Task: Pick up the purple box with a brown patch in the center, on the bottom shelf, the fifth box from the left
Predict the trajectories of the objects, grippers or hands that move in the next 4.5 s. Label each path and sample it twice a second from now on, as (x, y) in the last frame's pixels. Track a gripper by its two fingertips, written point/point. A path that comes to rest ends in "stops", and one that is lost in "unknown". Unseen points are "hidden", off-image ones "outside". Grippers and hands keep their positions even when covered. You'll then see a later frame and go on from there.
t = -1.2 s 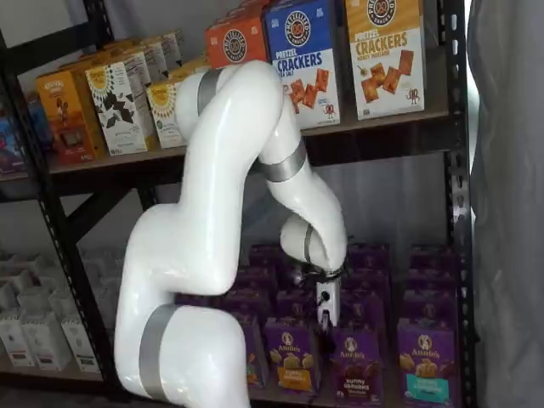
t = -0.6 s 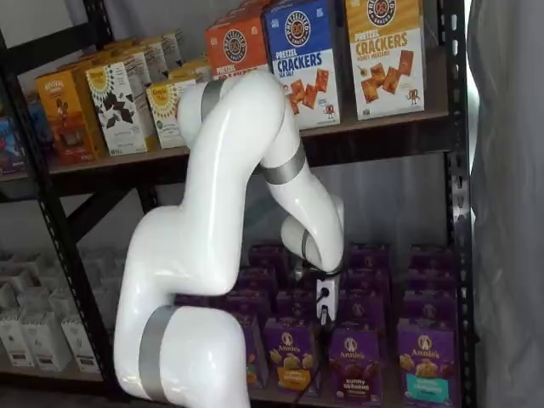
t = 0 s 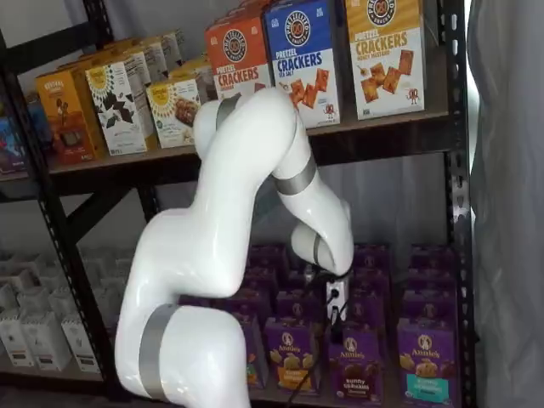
purple box with brown patch: (356, 365) (356, 365) (356, 365) (356, 365) (356, 365) (356, 365) (355, 365) (353, 366) (347, 369) (341, 372)
gripper: (337, 340)/(341, 312) (340, 347)/(343, 319) (342, 353)/(345, 325) (343, 356)/(346, 327) (341, 353)/(344, 333) (342, 352)/(344, 335) (343, 351)/(344, 337) (343, 351)/(344, 339) (340, 353)/(341, 342) (331, 356)/(332, 344)

